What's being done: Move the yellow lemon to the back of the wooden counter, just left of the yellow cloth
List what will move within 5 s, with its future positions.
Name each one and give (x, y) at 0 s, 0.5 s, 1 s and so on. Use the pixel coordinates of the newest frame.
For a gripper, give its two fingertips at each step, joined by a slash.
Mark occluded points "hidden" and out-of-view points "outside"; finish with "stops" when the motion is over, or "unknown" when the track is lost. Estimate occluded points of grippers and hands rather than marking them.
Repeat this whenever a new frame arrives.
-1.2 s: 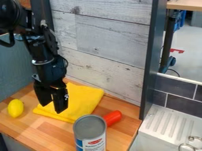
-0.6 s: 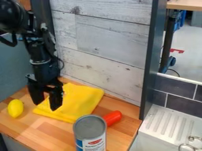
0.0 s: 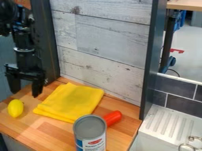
yellow lemon: (15, 108) (15, 108) (15, 108) (15, 108) (14, 108) (14, 103) (12, 84) (18, 85) (25, 86) (30, 88) (34, 89)
black robot gripper: (15, 92)/(36, 96) (0, 105)/(22, 107) (1, 107)/(23, 107) (2, 110)/(24, 109) (3, 112)/(23, 111) (3, 109)/(22, 108) (2, 89)/(19, 89) (9, 89)/(26, 90) (16, 90)/(31, 90) (22, 92)/(37, 91) (25, 94)/(41, 94)

